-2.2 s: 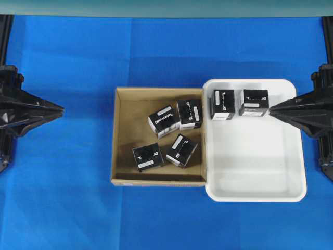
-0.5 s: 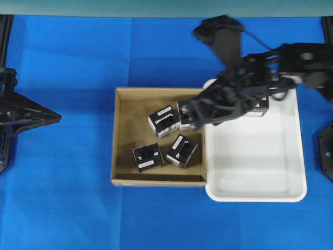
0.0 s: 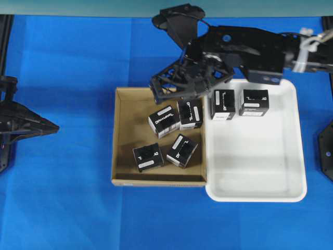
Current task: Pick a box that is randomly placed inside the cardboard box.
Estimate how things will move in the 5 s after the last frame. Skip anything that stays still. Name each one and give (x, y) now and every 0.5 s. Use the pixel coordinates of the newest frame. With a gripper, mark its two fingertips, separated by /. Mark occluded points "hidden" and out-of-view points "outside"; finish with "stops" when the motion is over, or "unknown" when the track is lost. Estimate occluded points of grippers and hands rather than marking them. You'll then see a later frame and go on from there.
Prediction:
black Dynamixel box: (190, 114) (190, 114) (190, 114) (190, 114) (190, 114) (190, 114) (189, 114) (189, 115) (184, 115) (182, 116) (180, 116)
black Dynamixel box: (164, 121) (164, 121) (164, 121) (164, 121) (164, 121) (164, 121) (163, 121) (161, 121) (157, 122) stops
left gripper: (58, 127)/(58, 129) (58, 127)/(58, 129) (58, 127)/(58, 129) (55, 128)/(55, 131) (52, 130)/(52, 133) (52, 131)/(52, 133) (51, 130)/(51, 133) (50, 130)/(50, 133) (48, 130)/(48, 133) (46, 130)/(46, 133) (45, 130)/(45, 133)
right gripper: (164, 97)/(201, 85) (168, 103)/(202, 94) (169, 108)/(200, 99) (169, 106)/(201, 100) (170, 104)/(201, 100) (171, 107)/(202, 103) (173, 110)/(202, 106) (174, 114)/(201, 110) (170, 114)/(197, 109) (169, 113)/(196, 107) (167, 114)/(194, 106)

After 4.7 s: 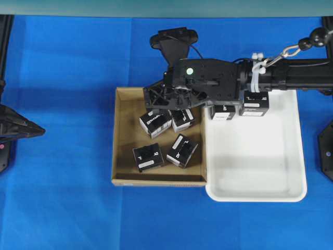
black Dynamixel box: (181, 116) (179, 116) (177, 116) (174, 116) (176, 115) (181, 113) (182, 113) (175, 111) (171, 99) (196, 98) (230, 127)
black Dynamixel box: (156, 122) (154, 122) (153, 122) (149, 124) stops
left gripper: (45, 130)/(45, 133) (44, 130)/(44, 133) (44, 130)/(44, 132) (44, 130)/(44, 132) (44, 130)/(44, 132) (44, 129)/(44, 132) (45, 128)/(45, 131) (44, 128)/(44, 130) (44, 127)/(44, 129) (43, 125)/(43, 128) (42, 123)/(42, 125)
right gripper: (168, 113)/(196, 106) (166, 115)/(194, 107) (164, 117)/(191, 108) (162, 118)/(189, 108) (164, 117)/(188, 108) (170, 114)/(192, 107) (172, 113)/(193, 107) (164, 111)/(186, 105) (159, 99)/(182, 93) (184, 98)/(209, 91) (218, 126)/(242, 122)

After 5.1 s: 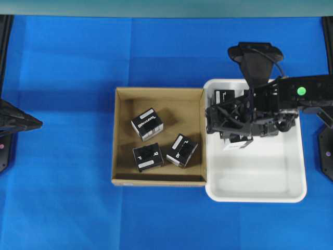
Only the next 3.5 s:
black Dynamixel box: (237, 133) (238, 140) (233, 141) (230, 138) (230, 136) stops
right gripper: (224, 131)/(249, 128) (226, 137)/(249, 135) (222, 138)/(243, 137) (219, 134)/(241, 134) (218, 131)/(242, 133) (215, 122)/(244, 124) (203, 110)/(229, 115) (185, 106)/(204, 115)

